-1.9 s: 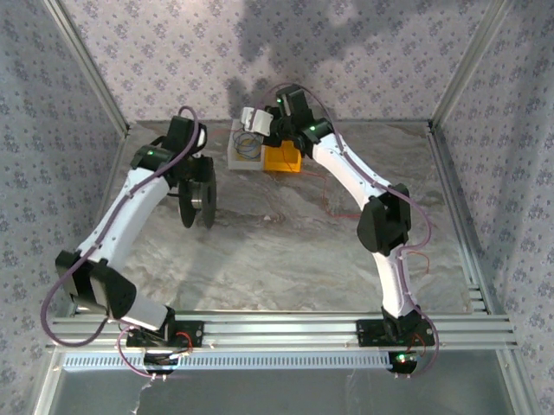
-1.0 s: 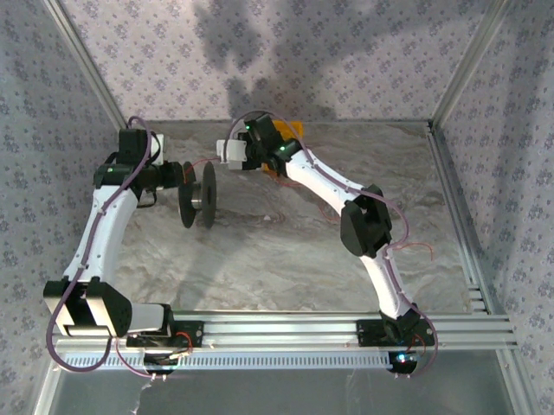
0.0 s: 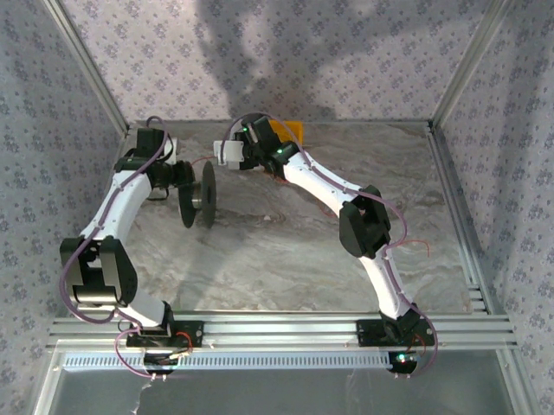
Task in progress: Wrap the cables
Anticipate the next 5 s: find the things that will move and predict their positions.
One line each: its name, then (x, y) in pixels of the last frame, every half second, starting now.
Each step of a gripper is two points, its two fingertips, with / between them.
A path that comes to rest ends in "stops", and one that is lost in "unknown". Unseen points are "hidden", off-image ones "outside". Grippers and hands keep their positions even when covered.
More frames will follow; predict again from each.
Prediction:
black spool: (197, 195) (201, 191) (204, 187) (207, 169) (211, 164) (215, 159) (220, 145) (207, 127) (211, 134) (219, 146) (230, 170)
thin red cable: (308, 191) (313, 186) (318, 181) (317, 170) (314, 167) (318, 169) (324, 184) (324, 192) (313, 207) (299, 223) (303, 215)
robot's left gripper: (181, 178)/(188, 177) (186, 176)/(187, 176) (192, 172)/(193, 172) (189, 151)/(190, 151) (193, 145)/(195, 145) (194, 141)/(195, 141) (195, 131)/(196, 131) (184, 120)/(185, 119) (173, 114)/(174, 113) (197, 135)/(199, 135) (214, 153)/(216, 154)
robot's right gripper: (233, 148)/(233, 147) (233, 149)/(233, 148) (239, 148)/(244, 121) (291, 134)/(308, 104) (290, 162)/(304, 138) (284, 158)/(286, 153) (293, 161)/(293, 160) (291, 171)/(291, 170) (264, 194)/(264, 192) (250, 187)/(250, 185) (245, 176)/(245, 175)

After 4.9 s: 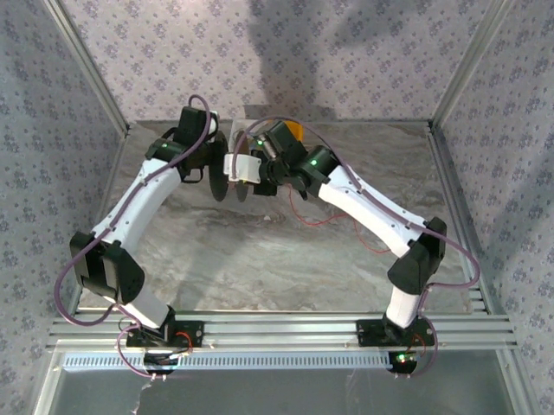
black spool: (230, 167) (230, 182) (234, 188) (235, 188) (235, 190) (233, 191) (230, 188) (232, 173) (229, 151) (226, 137) (222, 136)
thin red cable: (301, 218) (312, 201) (329, 187) (328, 178) (318, 172) (305, 170) (296, 169) (292, 165) (286, 169) (282, 178) (274, 182)
robot's left gripper: (214, 150)/(215, 150) (220, 164)/(221, 164) (225, 168)/(227, 168) (229, 168)/(231, 168) (230, 168)/(231, 169) (225, 170)/(227, 171) (218, 167)/(220, 168) (213, 155)/(214, 155) (207, 132)/(208, 132) (198, 125)/(199, 125) (192, 124)/(193, 123)
robot's right gripper: (246, 177)/(246, 175) (253, 166)/(253, 164) (263, 159)/(263, 157) (270, 156)/(271, 155) (276, 162)/(277, 159) (291, 168)/(295, 159) (300, 175)/(306, 163) (300, 170)/(300, 169) (281, 178)/(281, 177) (274, 201)/(278, 190) (284, 205)/(290, 195)

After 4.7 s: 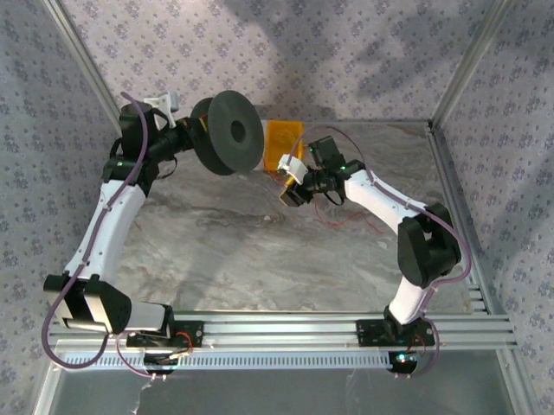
black spool: (226, 133) (220, 138) (214, 142) (209, 147) (223, 168) (232, 183) (238, 188) (243, 181) (244, 168) (241, 154) (237, 140)
thin red cable: (281, 182) (268, 183) (255, 184) (242, 185) (247, 171) (253, 162) (251, 169) (249, 169) (250, 163) stops
robot's left gripper: (201, 124)/(202, 123) (186, 123)/(187, 122) (176, 126)/(178, 125) (186, 136)/(187, 136) (216, 151)/(217, 151) (223, 166)/(224, 166) (229, 167)/(230, 168) (235, 165)/(236, 165) (226, 147)/(227, 148) (216, 130)/(217, 131) (212, 122)/(213, 122)
robot's right gripper: (281, 197)/(286, 187) (285, 212)/(291, 203) (292, 217)/(292, 216) (270, 210)/(270, 209) (259, 175)/(259, 175) (277, 147)/(277, 146) (295, 142)/(295, 141) (297, 158)/(297, 157) (292, 173)/(294, 169) (293, 179)/(295, 176) (287, 183)/(287, 182)

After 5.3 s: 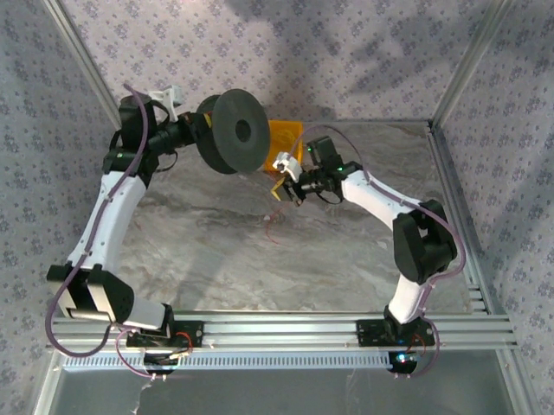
black spool: (232, 132) (244, 139) (242, 144) (238, 139) (237, 138) (229, 137) (225, 132) (229, 141) (235, 154) (241, 167) (237, 154)
thin red cable: (250, 169) (249, 168) (244, 168) (238, 165) (233, 160) (226, 156) (221, 150) (226, 149) (232, 150) (238, 151) (235, 147)
robot's left gripper: (206, 119)/(207, 119) (224, 123)/(226, 123) (226, 127)/(227, 127) (220, 121)/(222, 121) (220, 122)/(221, 122) (213, 122)/(214, 121) (208, 117)/(210, 117) (208, 118)/(210, 118) (217, 133)/(219, 133) (229, 147)/(231, 148) (243, 160)/(244, 160)
robot's right gripper: (274, 193)/(274, 193) (255, 199)/(256, 198) (254, 206)/(256, 202) (264, 228)/(271, 215) (242, 242)/(255, 228) (226, 227)/(241, 212) (225, 223)/(235, 214) (234, 224)/(234, 223) (225, 208)/(225, 207) (252, 116)/(252, 115) (298, 103)/(298, 103)

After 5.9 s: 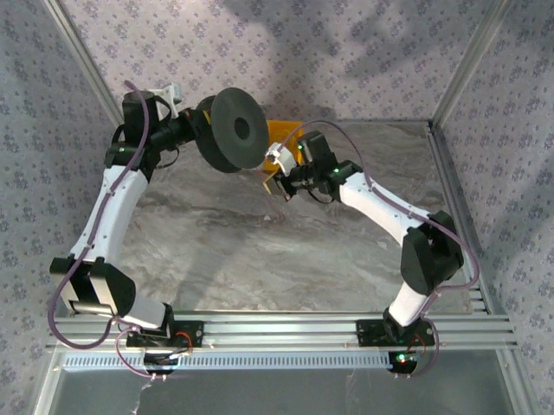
black spool: (230, 131) (242, 150) (249, 161) (251, 148) (252, 144) (252, 153) (253, 167) (254, 176) (252, 173) (257, 170) (257, 169)
thin red cable: (230, 138) (237, 153) (244, 163) (241, 152) (240, 148) (242, 157) (244, 169) (248, 179) (248, 178) (252, 176) (252, 173)
robot's left gripper: (205, 117)/(206, 117) (223, 134)/(224, 133) (233, 141)/(235, 141) (231, 128)/(232, 128) (229, 129)/(231, 129) (234, 135)/(235, 135) (239, 153)/(241, 153) (242, 158)/(243, 158) stops
robot's right gripper: (266, 185)/(266, 184) (250, 189)/(250, 189) (243, 179)/(243, 179) (299, 169)/(318, 159) (289, 175)/(306, 162) (243, 199)/(254, 173) (253, 191)/(266, 173) (250, 183)/(265, 169) (257, 173)/(260, 171) (263, 169)/(263, 169) (262, 174)/(263, 174)

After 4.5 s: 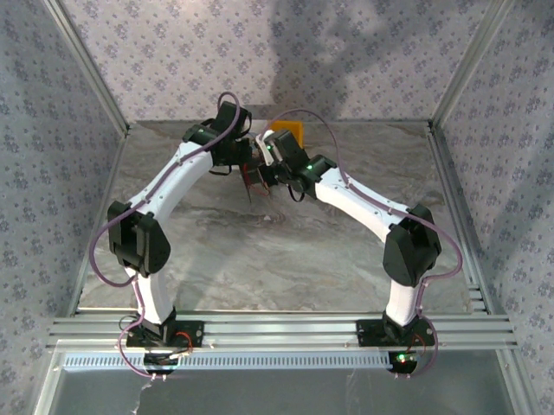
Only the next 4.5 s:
black spool: (257, 170) (257, 169) (262, 173) (268, 177) (274, 178) (275, 181) (275, 183) (275, 183) (276, 190) (271, 171)
thin red cable: (252, 176) (252, 173) (257, 175) (262, 176) (267, 177) (267, 179) (267, 180) (267, 179) (272, 179) (268, 161)
robot's left gripper: (239, 156)/(243, 155) (241, 158)/(241, 158) (248, 157)/(249, 157) (260, 160)/(261, 160) (266, 158)/(267, 159) (266, 162)/(267, 163) (267, 161)/(268, 161) (267, 161)/(268, 162) (267, 171)/(268, 171) (256, 158)/(257, 158)
robot's right gripper: (263, 169)/(263, 169) (262, 174)/(263, 174) (259, 181)/(269, 172) (283, 156)/(287, 146) (274, 168)/(277, 161) (274, 166)/(278, 159) (271, 165)/(275, 158) (273, 161)/(273, 161) (306, 142)/(306, 142) (325, 152)/(325, 152)

